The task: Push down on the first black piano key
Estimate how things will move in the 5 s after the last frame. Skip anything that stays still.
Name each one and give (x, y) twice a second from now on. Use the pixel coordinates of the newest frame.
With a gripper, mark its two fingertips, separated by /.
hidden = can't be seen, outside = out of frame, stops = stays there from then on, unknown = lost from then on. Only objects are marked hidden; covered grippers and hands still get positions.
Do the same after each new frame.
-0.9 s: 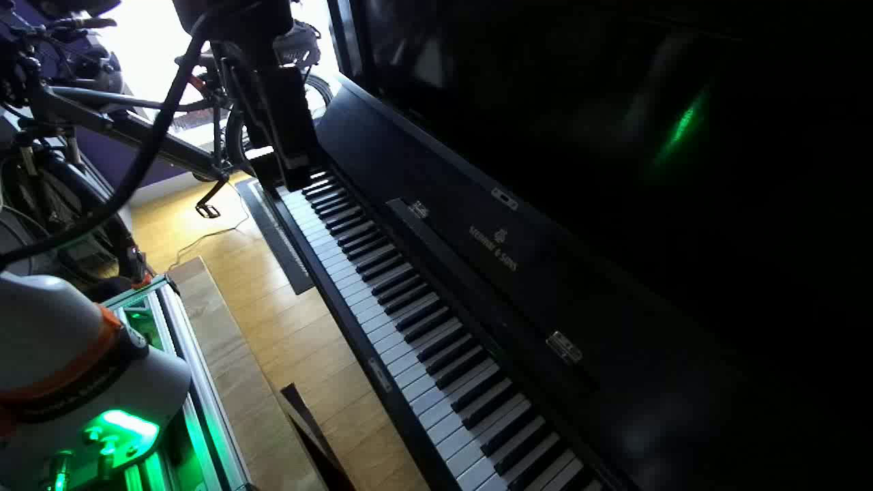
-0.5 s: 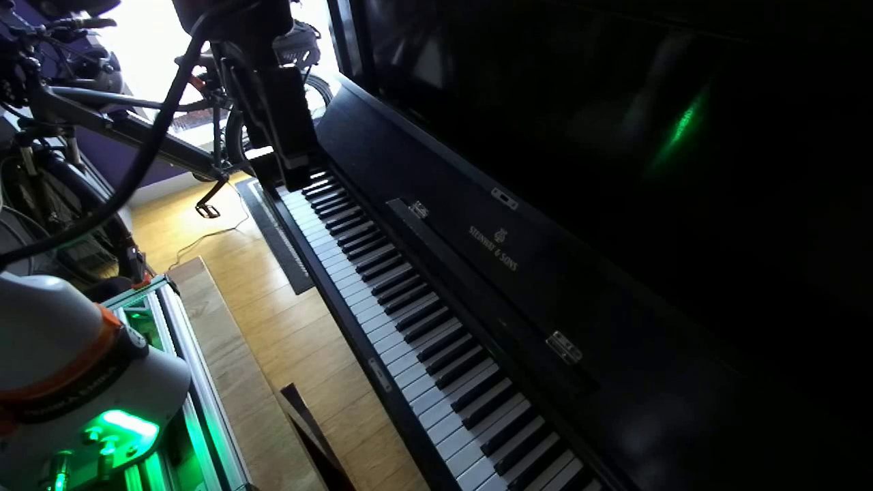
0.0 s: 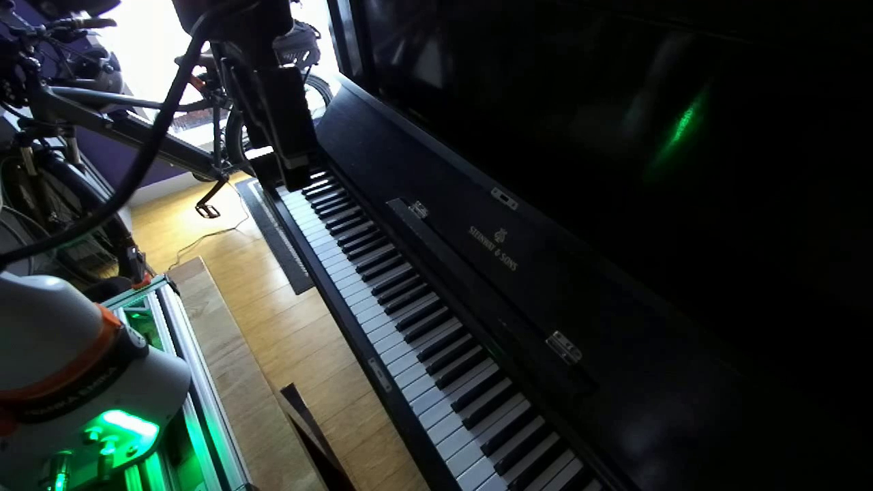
gripper: (301, 187)/(267, 150) (301, 187)/(267, 150) (288, 145)/(242, 125) (241, 114)/(188, 107) (223, 100)/(171, 103) (223, 98)/(172, 102) (230, 94)/(181, 98) (254, 113)/(215, 112) (273, 133)/(252, 130) (284, 146)/(280, 145) (291, 158)/(291, 158)

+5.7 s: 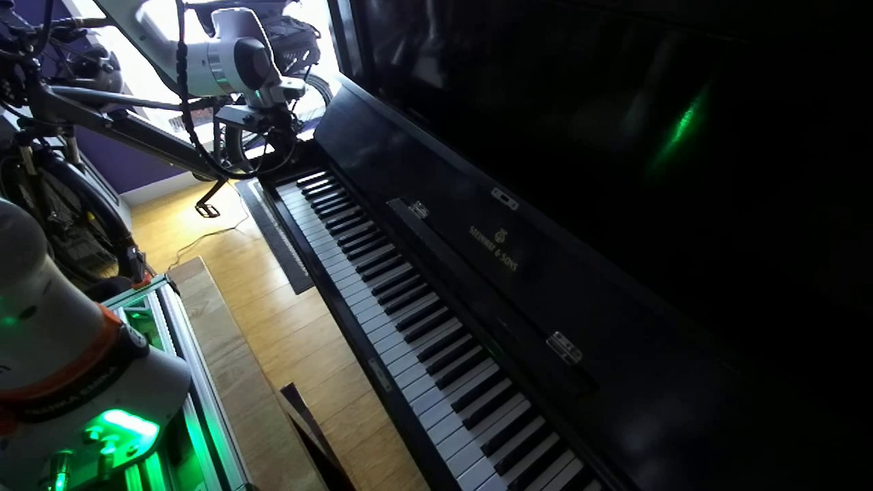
gripper: (296, 169)/(295, 169) (300, 169)/(300, 169) (306, 172)/(306, 172) (306, 175)/(306, 174) (307, 178)/(307, 178) (307, 180)/(307, 179) (310, 165)/(310, 165) (290, 139)/(280, 135) (256, 114)/(225, 103) (210, 79)/(171, 71) (161, 34)/(123, 29)

